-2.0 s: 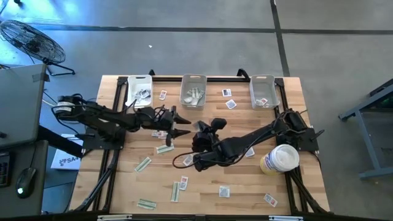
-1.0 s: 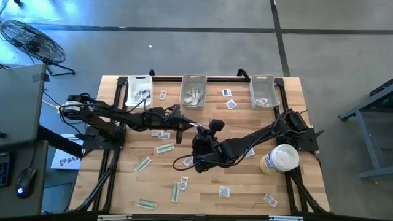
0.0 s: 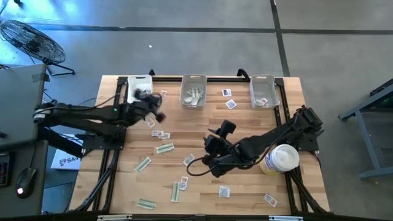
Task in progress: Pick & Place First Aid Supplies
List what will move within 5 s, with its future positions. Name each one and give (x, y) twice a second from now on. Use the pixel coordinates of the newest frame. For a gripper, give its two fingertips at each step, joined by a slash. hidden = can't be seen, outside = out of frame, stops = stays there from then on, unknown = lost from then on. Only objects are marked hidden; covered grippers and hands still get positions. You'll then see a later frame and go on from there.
robot's left gripper: (161, 96)/(161, 96) (139, 85)/(139, 85) (139, 89)/(139, 89) (136, 93)/(138, 94) (142, 96)/(145, 99) (168, 105)/(171, 109) (174, 117)/(176, 121) stops
robot's right gripper: (204, 136)/(208, 129) (205, 136)/(208, 130) (203, 136)/(205, 130) (203, 136)/(205, 130) (210, 146)/(211, 140) (237, 159)/(239, 154) (254, 150)/(256, 146) (251, 147)/(252, 144) stops

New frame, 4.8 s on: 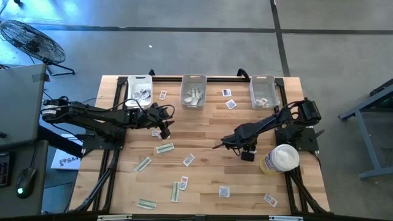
square white wipe packet: (251, 150) (246, 147) hidden hidden (196, 124) (196, 124) hidden hidden hidden (136, 96) hidden
robot's left gripper: (173, 117)/(174, 121) (176, 118)/(177, 121) (181, 121)/(182, 125) (189, 119)/(189, 123) (196, 120)/(197, 124) (196, 121)/(196, 122) (190, 114)/(190, 114) (152, 82)/(152, 82) (138, 81)/(138, 81) (140, 87)/(140, 87) (139, 86)/(141, 87)
robot's right gripper: (251, 145)/(251, 144) (247, 141)/(247, 141) (211, 129)/(211, 129) (200, 124)/(200, 124) (199, 123)/(199, 123) (198, 127)/(198, 126) (197, 134)/(199, 130) (197, 139)/(198, 134) stops

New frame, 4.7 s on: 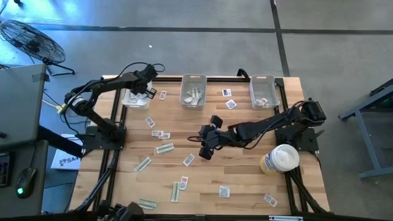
white plastic bin: (138, 91) (141, 93) (144, 94) (147, 95) (146, 95) (142, 92) stops
robot's left gripper: (140, 86)/(140, 87) (139, 85)/(141, 86) (154, 92)/(156, 94) (154, 90)/(156, 92) (164, 93)/(166, 95) (156, 88)/(159, 90) (159, 89)/(161, 91) (163, 92)/(165, 94) stops
robot's right gripper: (196, 138)/(198, 133) (196, 139)/(198, 134) (203, 122)/(205, 118) (211, 106)/(213, 103) (212, 110)/(214, 108) (211, 112)/(213, 109) (211, 112)/(213, 109) (211, 111)/(213, 109) (211, 111)/(213, 109) (211, 111)/(213, 109) (210, 114)/(212, 112)

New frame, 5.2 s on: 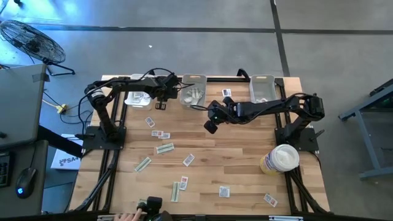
robot's left gripper: (165, 92)/(165, 95) (164, 91)/(164, 94) (163, 97)/(163, 100) (165, 110)/(164, 113) (171, 128)/(169, 130) (177, 135)/(176, 138) (179, 141)/(178, 144) (180, 140)/(179, 143) (181, 137)/(180, 141) stops

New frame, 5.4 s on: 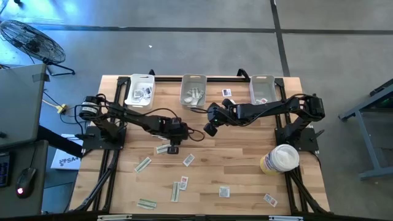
robot's left gripper: (182, 137)/(182, 140) (180, 136)/(180, 139) (181, 135)/(181, 135) (183, 133)/(183, 133) (184, 134)/(184, 134) (184, 134)/(184, 134) (186, 134)/(186, 134) (186, 133)/(186, 133) (184, 126)/(184, 130) (177, 114)/(179, 120) (180, 109)/(181, 115)
robot's right gripper: (209, 118)/(211, 115) (209, 118)/(211, 115) (209, 117)/(211, 115) (207, 120)/(209, 117) (195, 136)/(195, 131) (186, 140)/(187, 131) (184, 137)/(186, 130) (186, 133)/(186, 133) (190, 131)/(190, 131) (207, 115)/(207, 115) (241, 88)/(241, 88)

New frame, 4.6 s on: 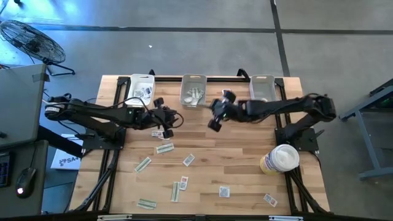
square blue and white packet: hidden (231, 104) (231, 104) (231, 104) (231, 104) hidden (231, 104) (231, 104) hidden hidden (222, 122)
robot's right gripper: (210, 108)/(210, 108) (250, 89)/(250, 89) (258, 97)/(258, 97) (268, 96)/(271, 94) (246, 99)/(252, 95) (232, 100)/(237, 96) (232, 103)/(238, 101) (231, 103)/(236, 99) (232, 106)/(236, 101) (224, 122)/(227, 116) (223, 95)/(225, 90)

